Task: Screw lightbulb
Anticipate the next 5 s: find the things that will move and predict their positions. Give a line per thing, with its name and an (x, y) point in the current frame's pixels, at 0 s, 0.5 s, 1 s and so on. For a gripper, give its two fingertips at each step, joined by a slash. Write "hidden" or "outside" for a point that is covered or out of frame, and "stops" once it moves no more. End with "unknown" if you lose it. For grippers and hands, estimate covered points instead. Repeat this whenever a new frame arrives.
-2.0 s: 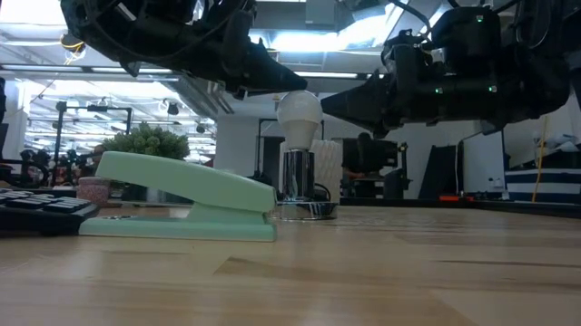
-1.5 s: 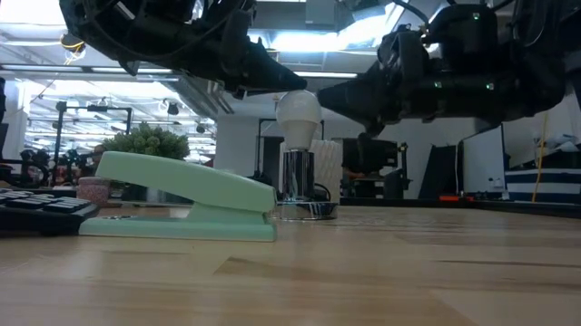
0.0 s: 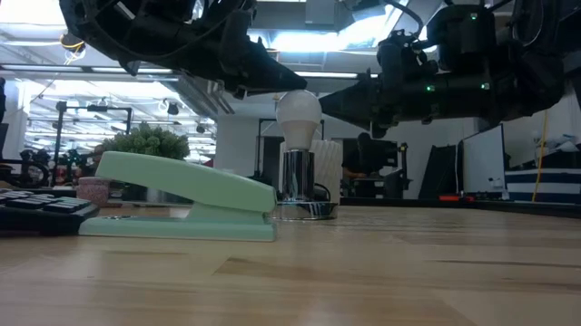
white lightbulb: (299, 122) (299, 123) (300, 124) (300, 125) (299, 127) (299, 128) (298, 129) (298, 129) (298, 129) (289, 129) (277, 131)
chrome lamp base with socket: (300, 185) (301, 185) (301, 185) (300, 185) (299, 185) (298, 186) (297, 186) (296, 186) (296, 186) (284, 185) (264, 185)
black bundled power cord: (316, 196) (316, 196) (316, 196) (319, 197) (325, 198) (328, 199) (330, 199) (330, 199) (330, 199) (326, 199) (316, 198)
robot's right gripper: (317, 103)/(318, 107) (318, 101)/(318, 105) (321, 96)/(319, 101) (319, 82)/(318, 87) (318, 99)/(319, 103) (318, 101)/(319, 105) (320, 105)/(322, 109) (324, 110)/(326, 113) (324, 117)/(326, 120) (311, 110)/(313, 114) (301, 117)/(303, 121)

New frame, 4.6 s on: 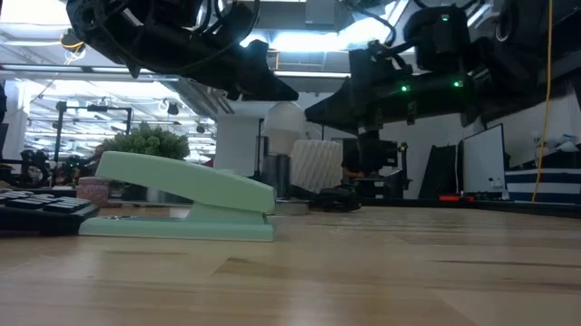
white lightbulb: (284, 129) (275, 131) (273, 131) (271, 131) (268, 131) (265, 130) (262, 130) (261, 129) stops
chrome lamp base with socket: (278, 185) (261, 185) stops
robot's left gripper: (295, 96)/(295, 96) (295, 96)/(295, 96) (290, 100)/(290, 100) (286, 100)/(286, 100) (278, 98)/(278, 98) (275, 99)/(275, 99) (267, 98)/(268, 98) (266, 101)/(266, 101) (266, 101)/(266, 101) (261, 100)/(261, 100) (261, 100)/(261, 100)
robot's right gripper: (305, 113)/(307, 117) (301, 117)/(304, 121) (301, 117)/(304, 121) (302, 118)/(304, 121) (302, 118)/(304, 121) (302, 118)/(304, 122) (302, 118)/(304, 122) (303, 113)/(305, 117) (288, 106)/(291, 108) (291, 112)/(294, 115) (288, 111)/(291, 114)

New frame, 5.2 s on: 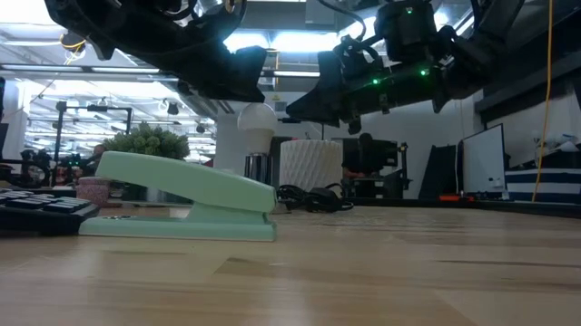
robot's right gripper: (288, 110)/(290, 113) (301, 72)/(304, 75) (295, 108)/(297, 112) (283, 111)/(285, 115) (283, 112)/(285, 115) (279, 113)/(282, 116) (276, 115)/(278, 119) (274, 112)/(276, 115) (271, 108)/(273, 112) (274, 101)/(276, 104) (283, 108)/(286, 110)

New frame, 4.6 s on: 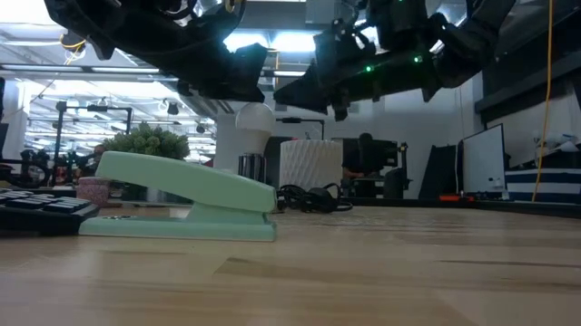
robot's right gripper: (276, 96)/(278, 99) (282, 106)/(285, 109) (276, 90)/(278, 93) (270, 112)/(273, 114) (268, 118)/(271, 121) (266, 116)/(269, 119) (266, 117)/(269, 120) (262, 116)/(265, 119) (262, 114)/(265, 117) (265, 91)/(268, 94) (265, 89)/(268, 91)

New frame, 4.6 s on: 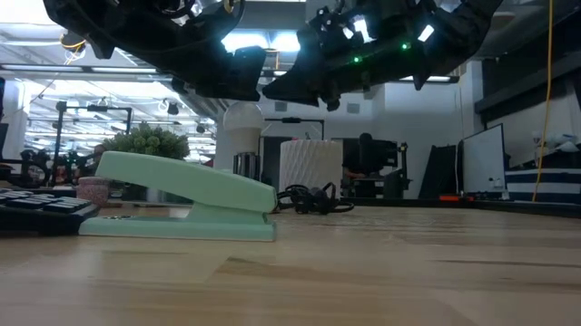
robot's left gripper: (256, 98)/(256, 98) (257, 99)/(257, 99) (257, 99)/(257, 99) (257, 99)/(257, 99) (257, 99)/(257, 99) (257, 99)/(257, 99) (257, 99)/(257, 99) (257, 99)/(257, 99) (257, 98)/(257, 98) (257, 98)/(257, 98) (262, 82)/(262, 82)
robot's right gripper: (265, 90)/(268, 92) (265, 92)/(268, 94) (261, 87)/(263, 88) (263, 89)/(264, 89) (257, 100)/(258, 100) (256, 97)/(258, 98) (257, 99)/(259, 99) (258, 99)/(259, 99) (254, 97)/(255, 97) (252, 102)/(252, 102) (252, 105)/(253, 105)

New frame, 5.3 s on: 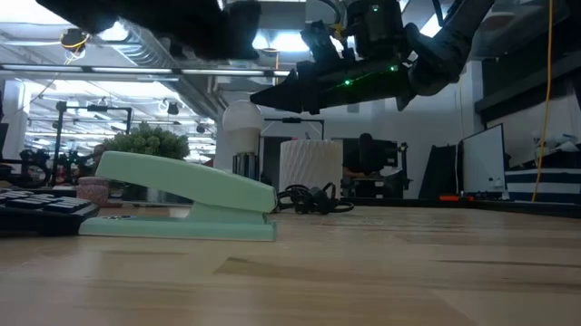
robot's left gripper: (255, 53)/(255, 53) (221, 49)/(221, 49) (213, 105)/(214, 105) (223, 119)/(223, 119) (232, 116)/(232, 116) (227, 120)/(227, 120) (226, 120)/(226, 120) (225, 111)/(225, 111) stops
robot's right gripper: (253, 106)/(254, 106) (254, 106)/(254, 106) (256, 109)/(256, 109) (256, 111)/(257, 111) (257, 112)/(257, 112) (257, 120)/(257, 120) (262, 138)/(262, 138) (278, 125)/(279, 124) (272, 115)/(273, 115) (267, 117)/(268, 117) (265, 115)/(265, 115)

